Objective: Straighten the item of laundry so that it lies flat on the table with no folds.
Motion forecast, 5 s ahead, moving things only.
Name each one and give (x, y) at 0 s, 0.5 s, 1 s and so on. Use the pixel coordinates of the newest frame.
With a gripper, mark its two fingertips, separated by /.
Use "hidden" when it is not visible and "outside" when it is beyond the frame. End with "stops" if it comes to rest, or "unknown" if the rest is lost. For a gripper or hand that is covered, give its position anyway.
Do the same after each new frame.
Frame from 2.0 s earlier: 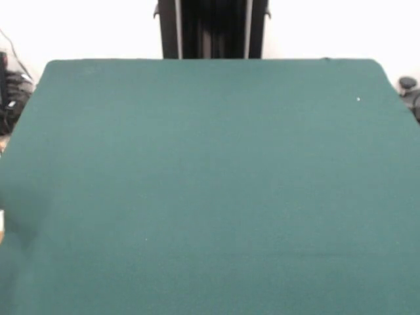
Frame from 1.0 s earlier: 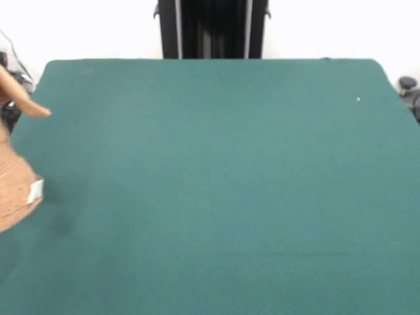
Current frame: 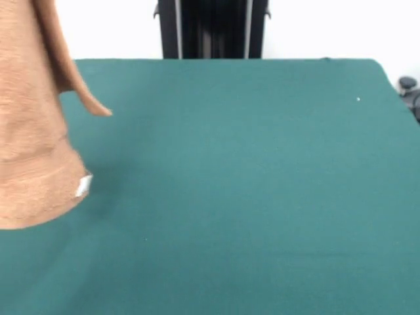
orange towel: (28, 125) (159, 119) (196, 130) (218, 154) (215, 174) (210, 184) (196, 194) (162, 201) (143, 203) (124, 205) (105, 209)
gripper: outside outside outside (275, 84)/(275, 84) (246, 169)/(246, 169) (240, 209)/(240, 209) (145, 231)/(145, 231) (32, 235)/(32, 235) (20, 239)/(20, 239) outside outside

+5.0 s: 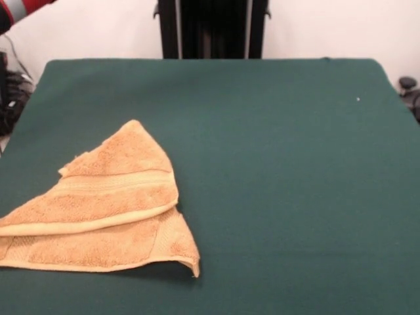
orange towel: (106, 209) (97, 213) (94, 214) (94, 215) (94, 215) (94, 215) (90, 216) (80, 220) (73, 221) (69, 221) (65, 221)

